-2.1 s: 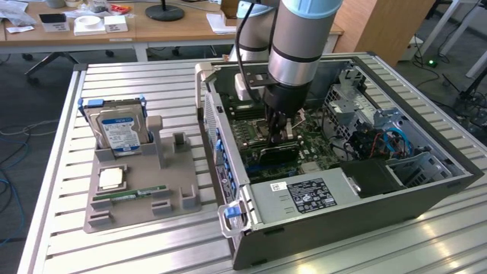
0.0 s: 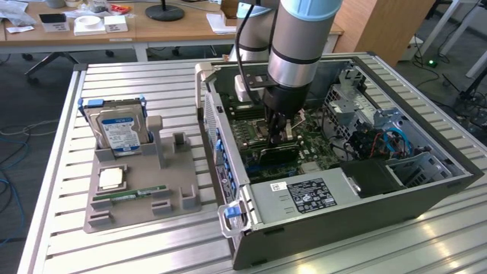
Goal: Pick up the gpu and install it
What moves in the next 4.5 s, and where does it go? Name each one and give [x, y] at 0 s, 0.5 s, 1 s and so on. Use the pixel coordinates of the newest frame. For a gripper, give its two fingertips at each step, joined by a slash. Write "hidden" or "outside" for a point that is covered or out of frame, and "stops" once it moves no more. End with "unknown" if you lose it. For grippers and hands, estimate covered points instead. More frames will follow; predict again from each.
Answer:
gripper: [271, 146]/[271, 147] [271, 147]/[271, 147] [271, 147]/[271, 147] [271, 147]/[271, 147] [271, 147]/[271, 147] [271, 144]/[271, 144] [272, 141]/[272, 141] [274, 136]/[274, 136] [276, 131]/[276, 131] [277, 126]/[277, 126]

